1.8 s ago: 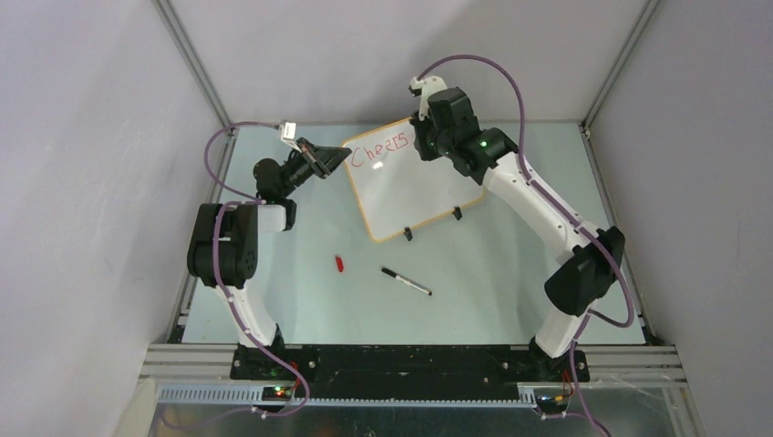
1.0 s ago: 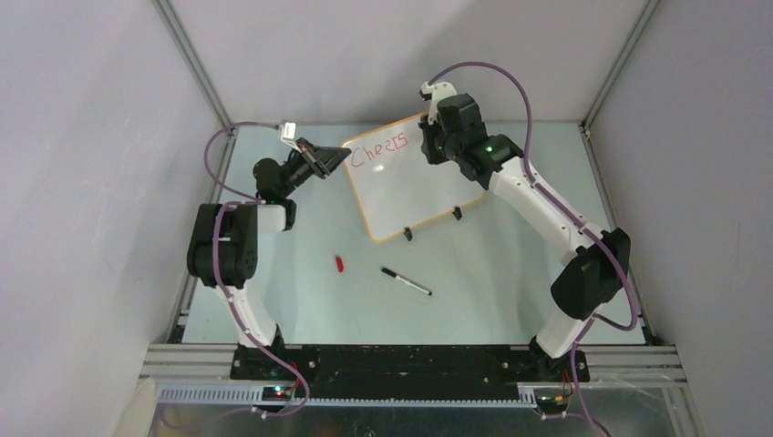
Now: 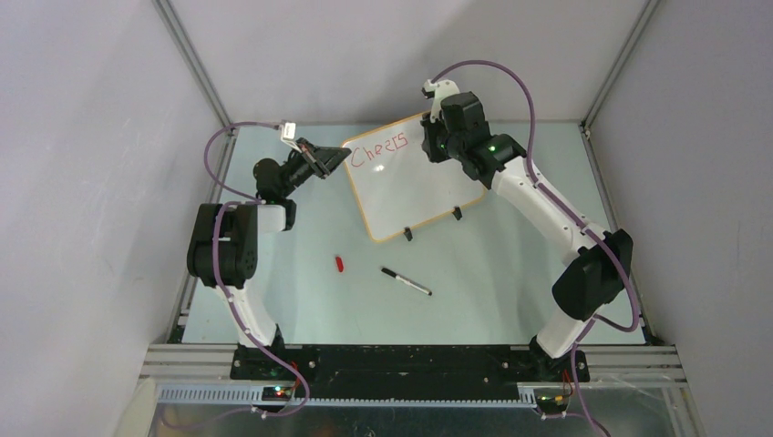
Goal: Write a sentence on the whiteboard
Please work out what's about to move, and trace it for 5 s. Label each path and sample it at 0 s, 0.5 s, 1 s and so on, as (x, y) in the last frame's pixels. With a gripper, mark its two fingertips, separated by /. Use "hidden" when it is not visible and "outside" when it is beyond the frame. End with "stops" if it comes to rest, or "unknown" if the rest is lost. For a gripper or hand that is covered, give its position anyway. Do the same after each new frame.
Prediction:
robot's right gripper: (427, 145)/(429, 144) (433, 142)/(436, 141) (440, 127)/(443, 126) (435, 130)/(437, 129) stops

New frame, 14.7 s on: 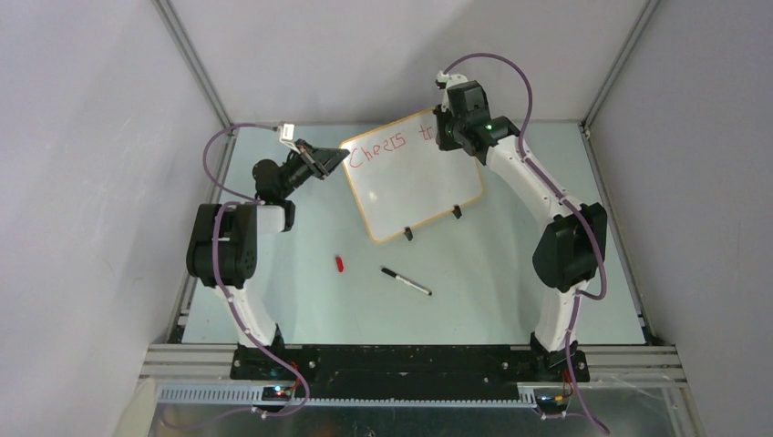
robot's left gripper: (348, 151)/(348, 151) (348, 151)/(348, 151) (348, 151)/(348, 151) (348, 151)/(348, 151) (348, 151)/(348, 151) (348, 151)/(348, 151) (348, 151)/(348, 151) (347, 151)/(347, 151) (346, 157)/(350, 158) (341, 160)/(355, 165) (337, 164)/(352, 168)
robot's right gripper: (440, 139)/(443, 139) (445, 138)/(447, 138) (442, 129)/(445, 129) (441, 130)/(444, 129) (441, 132)/(443, 131) (431, 133)/(434, 133) (399, 169)/(401, 168) (403, 166)/(405, 165) stops

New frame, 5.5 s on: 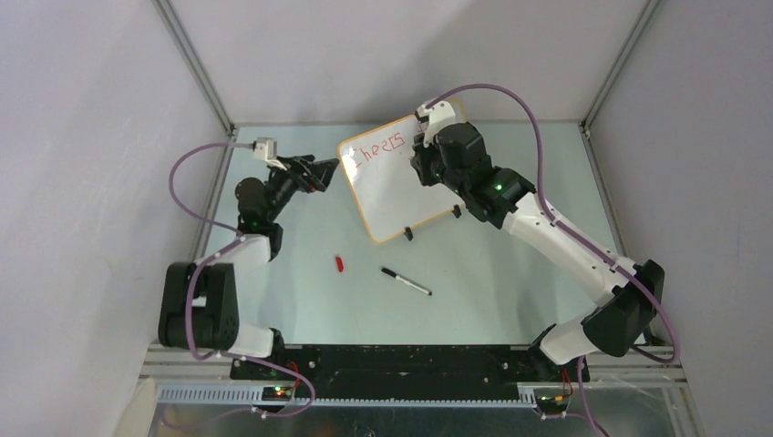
red marker: (420, 165) (420, 165) (420, 165) (416, 162) (417, 160) (405, 167) (395, 169) (391, 173) (387, 178) hidden hidden
robot's left gripper: (314, 156)/(336, 159) (266, 165)/(291, 155) (293, 166)/(314, 162) (309, 166)/(323, 165) (325, 163)/(336, 164) (336, 158)/(341, 158) (349, 159)/(351, 159) stops
robot's right gripper: (414, 160)/(417, 159) (414, 160)/(416, 159) (414, 160)/(416, 159) (411, 156)/(414, 154) (414, 153)/(416, 152) (399, 165)/(401, 164) (393, 166)/(396, 165) (390, 171)/(392, 170) (387, 178)/(389, 177) (378, 190)/(380, 189) (382, 190)/(384, 188)

